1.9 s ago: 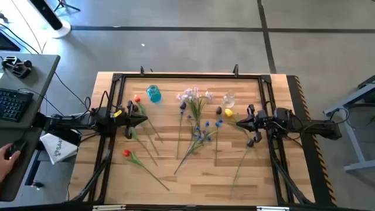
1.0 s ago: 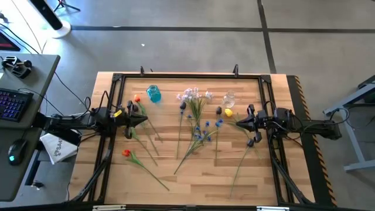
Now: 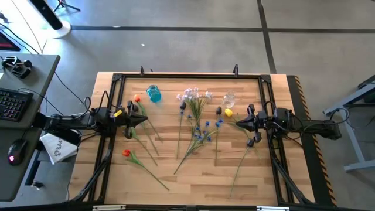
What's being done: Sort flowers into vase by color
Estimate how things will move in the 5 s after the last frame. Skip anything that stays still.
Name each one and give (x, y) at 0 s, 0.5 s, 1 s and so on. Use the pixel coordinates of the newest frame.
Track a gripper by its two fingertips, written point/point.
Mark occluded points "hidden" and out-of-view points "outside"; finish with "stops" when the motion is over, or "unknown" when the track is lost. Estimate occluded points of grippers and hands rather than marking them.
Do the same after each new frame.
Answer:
yellow tulip: (242, 131) (242, 131) (242, 131) (242, 131) (242, 131) (242, 131) (242, 132) (236, 131) (226, 130) (216, 129) (206, 135)
dark purple flower: (241, 166) (241, 166) (241, 166) (241, 166) (241, 166) (241, 166) (241, 166) (239, 167) (234, 168) (231, 168) (231, 168)
robot's left gripper: (148, 118)/(148, 118) (148, 118)/(148, 118) (148, 118)/(148, 118) (148, 118)/(148, 118) (148, 118)/(148, 118) (147, 118)/(147, 118) (147, 115)/(147, 115) (147, 115)/(147, 115) (147, 117)/(147, 117) (162, 120)/(162, 120) (184, 126)/(183, 132)
robot's right gripper: (236, 124)/(236, 123) (238, 113)/(238, 112) (239, 114)/(239, 114) (228, 121)/(228, 121) (233, 121)/(234, 120) (236, 127)/(241, 124) (238, 129)/(243, 126) (237, 126)/(238, 126) (211, 117)/(211, 117) (202, 126)/(202, 126) (191, 133)/(191, 133)

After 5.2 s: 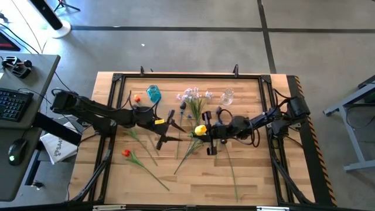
yellow tulip: (202, 137) (201, 138) (199, 137) (196, 136) (194, 137) (195, 137) (187, 118) (168, 72) (151, 66) (149, 68) (162, 76)
robot's left gripper: (186, 133)/(183, 140) (191, 137)/(188, 143) (188, 140)/(188, 141) (186, 138)/(186, 138) (188, 129)/(188, 129) (189, 126)/(189, 126) (174, 101)/(174, 101) (157, 85)/(157, 85) (150, 73)/(150, 73) (149, 77)/(149, 77) (148, 78)/(150, 80)
robot's right gripper: (190, 135)/(190, 135) (190, 136)/(190, 136) (190, 137)/(190, 137) (187, 133)/(187, 133) (188, 137)/(188, 136) (188, 133)/(189, 129) (190, 135)/(192, 123) (196, 144)/(197, 131) stops

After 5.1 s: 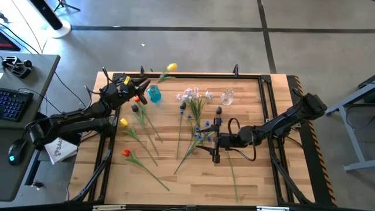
dark purple flower: (231, 168) (231, 168) (231, 168) (231, 168) (231, 168) (231, 168) (230, 164) (227, 143) (230, 119) (229, 103) (229, 88)
robot's left gripper: (148, 78)/(150, 81) (147, 77)/(151, 82) (156, 101)/(158, 106) (164, 120)/(165, 124) stops
robot's right gripper: (196, 146)/(196, 133) (195, 144)/(196, 131) (195, 141)/(197, 131) (210, 146)/(216, 138) (223, 149)/(230, 145) (223, 149)/(226, 146) (220, 146)/(221, 146) (212, 124)/(213, 124) (214, 92)/(214, 92) (223, 65)/(223, 65) (223, 65)/(223, 64)

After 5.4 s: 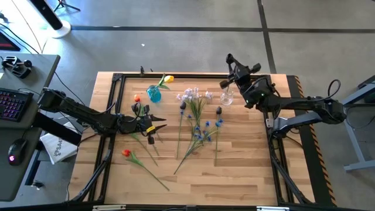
dark purple flower: (229, 76) (230, 80) (232, 85) (234, 87) (236, 86) (239, 86) (240, 86) stops
robot's left gripper: (166, 121)/(167, 124) (166, 121)/(167, 124) (166, 121)/(167, 124) (167, 119)/(167, 123) (167, 119)/(167, 123) (167, 119)/(168, 122) (167, 119)/(168, 122) (167, 119)/(167, 123) (167, 119)/(167, 123) (160, 113)/(162, 116) (153, 111)/(156, 114)
robot's right gripper: (228, 62)/(233, 59) (230, 66)/(238, 63) (230, 78)/(238, 74) (231, 87)/(240, 82) (230, 91)/(237, 86) (230, 75)/(237, 71) (229, 66)/(237, 60) (240, 85)/(239, 73) (220, 141)/(219, 132) (210, 142)/(213, 136) (191, 134)/(190, 126)

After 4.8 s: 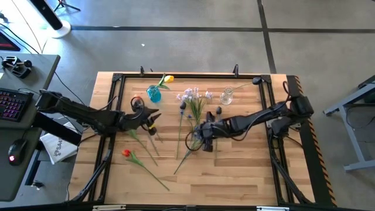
robot's left gripper: (159, 110)/(161, 113) (146, 121)/(149, 123) (145, 132)/(147, 133) (148, 125)/(150, 127) (149, 121)/(153, 123) (139, 113)/(145, 113) (141, 111)/(147, 111) (137, 110)/(143, 111) (139, 111)/(145, 112) (140, 111)/(145, 112) (145, 114)/(146, 114)
robot's right gripper: (197, 137)/(198, 130) (188, 133)/(189, 126) (213, 138)/(215, 131) (220, 143)/(222, 137) (215, 141)/(218, 134) (214, 137)/(216, 130) stops

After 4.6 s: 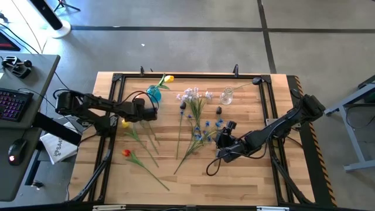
yellow tulip: (161, 84) (161, 84) (166, 89) (170, 87) stops
orange tulip: (146, 120) (144, 123) (146, 117) (145, 110) (144, 112) (151, 121) stops
dark purple flower: (145, 128) (141, 131) (142, 125) (142, 119) (143, 121) (146, 126) stops
teal glass vase: (154, 94) (154, 94) (162, 93) stops
robot's left gripper: (140, 112)/(145, 113) (146, 114)/(146, 114) (149, 109)/(149, 109) (145, 100)/(145, 100) (144, 106)/(145, 106) (142, 110)/(147, 111) (153, 116)/(157, 117) (155, 118)/(159, 119) (148, 117)/(153, 118) stops

